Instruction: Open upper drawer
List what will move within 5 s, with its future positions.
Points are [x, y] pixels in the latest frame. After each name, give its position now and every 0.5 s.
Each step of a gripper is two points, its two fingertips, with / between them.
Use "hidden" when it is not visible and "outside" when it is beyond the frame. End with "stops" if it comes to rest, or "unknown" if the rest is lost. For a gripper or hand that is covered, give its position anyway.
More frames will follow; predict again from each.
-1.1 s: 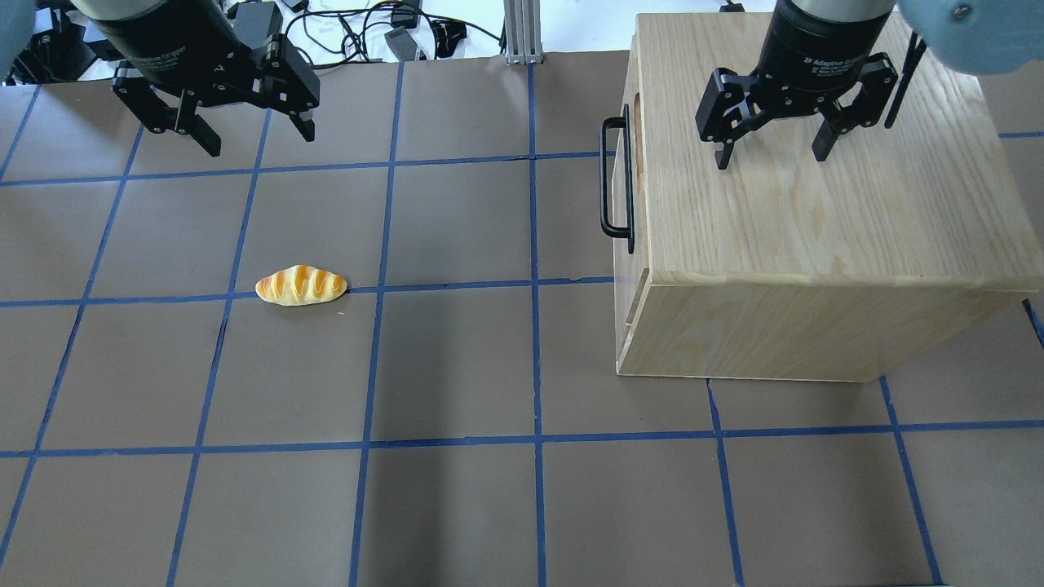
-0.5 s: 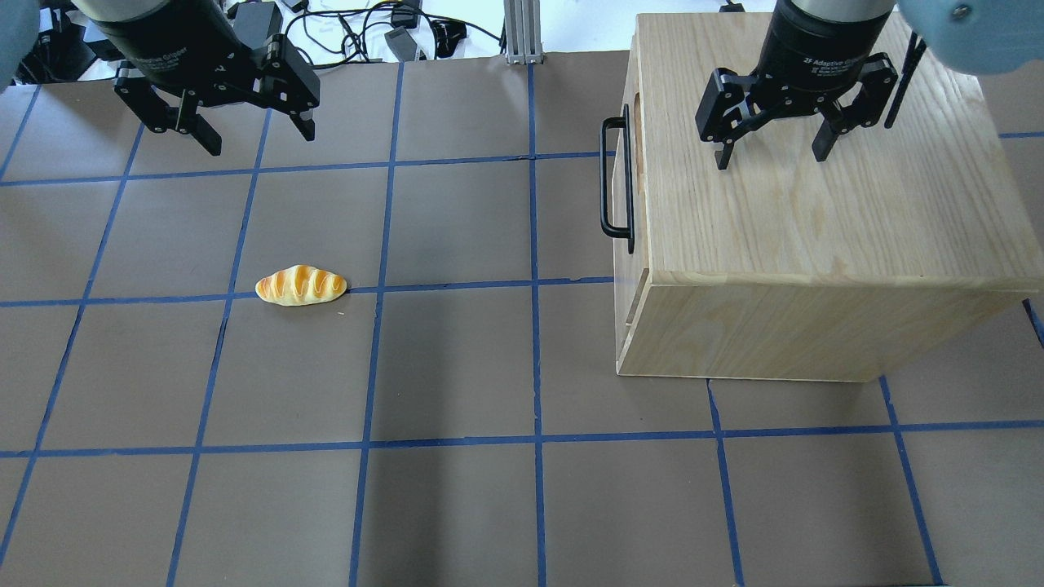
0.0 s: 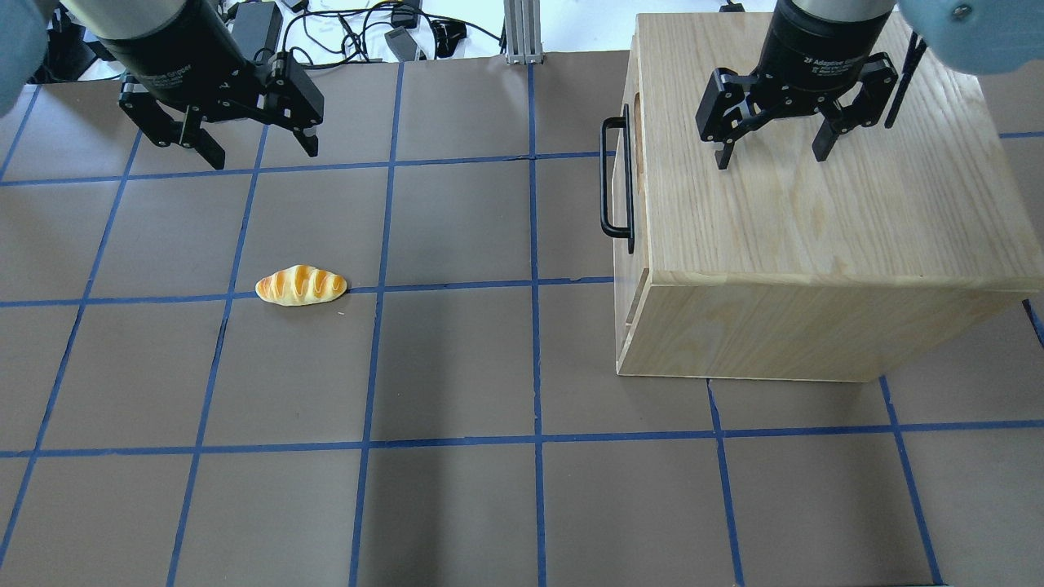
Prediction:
robot's left gripper: [222, 166]/[307, 155] [235, 156]/[316, 146] [348, 151]/[418, 124] [481, 161]/[545, 127] [528, 185]/[591, 153] [545, 200]/[608, 168] [552, 198]/[615, 165] [551, 201]/[613, 169] [551, 207]/[613, 176] [539, 209]/[603, 184] [528, 209]/[593, 188]

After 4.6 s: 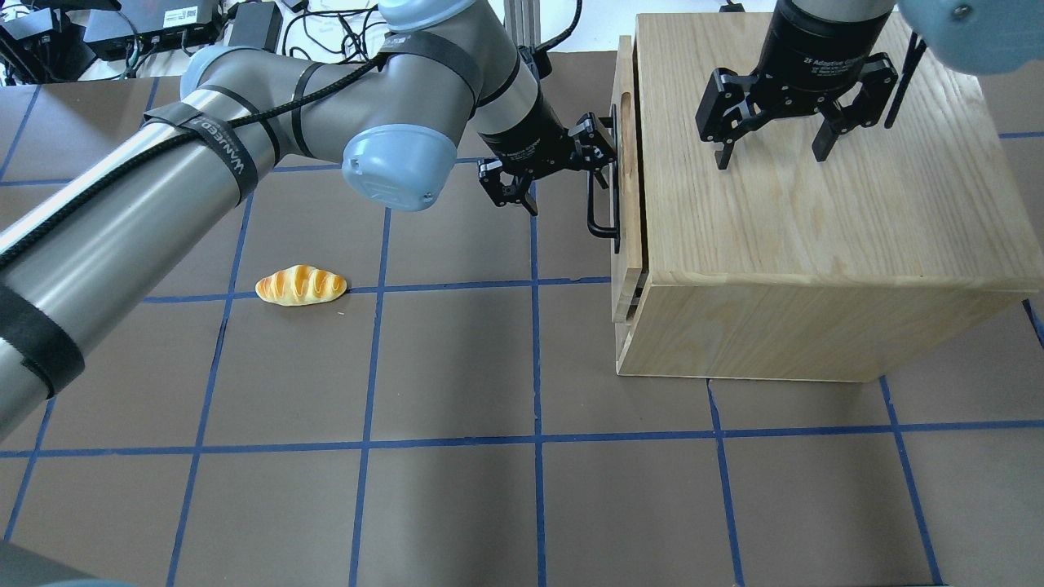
wooden drawer with black handle: [763, 176] [756, 176] [747, 176] [732, 176] [700, 177] [667, 178] [641, 178] [632, 178] [618, 178] stops
robot's left gripper: [537, 210]/[601, 186] [525, 211]/[590, 192] [514, 209]/[580, 193] [492, 204]/[559, 190] [465, 205]/[531, 192] [435, 205]/[501, 192] [406, 203]/[470, 189] [401, 203]/[466, 190] [383, 201]/[447, 188] [355, 193]/[423, 180] [247, 173]/[328, 167]

